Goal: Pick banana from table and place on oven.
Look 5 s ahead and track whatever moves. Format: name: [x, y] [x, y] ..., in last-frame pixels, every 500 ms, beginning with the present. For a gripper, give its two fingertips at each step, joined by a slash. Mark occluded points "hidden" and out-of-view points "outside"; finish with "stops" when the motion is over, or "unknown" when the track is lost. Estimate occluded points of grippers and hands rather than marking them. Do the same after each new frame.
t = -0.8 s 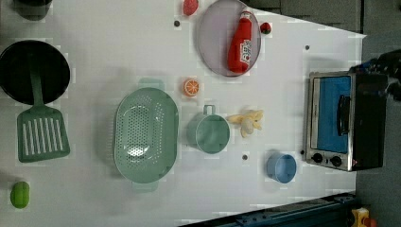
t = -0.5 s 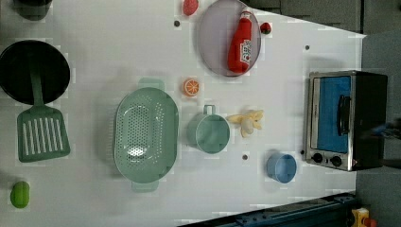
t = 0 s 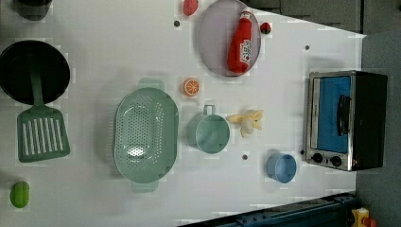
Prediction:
peeled toy banana: [247, 122] [247, 122] [247, 122] [247, 122] [247, 121] [247, 120] [257, 120] [308, 116] [365, 115] [379, 120] [377, 125]
black robot gripper: outside [326, 115]/[343, 140] [280, 112]/[297, 134] [259, 113]/[275, 132] [254, 113]/[266, 127] [249, 113]/[257, 122] [259, 114]/[267, 122] [311, 110]/[320, 119] [370, 107]/[380, 119] [384, 112]/[394, 123] [380, 119]/[390, 128]

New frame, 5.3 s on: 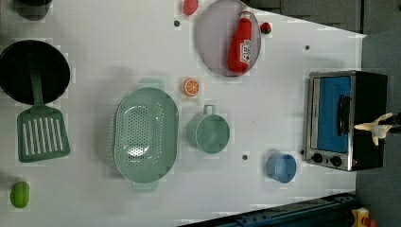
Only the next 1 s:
peeled toy banana: [376, 128] [373, 122] [372, 120]
black robot gripper: [378, 122]/[388, 130] [385, 107]/[398, 130] outside

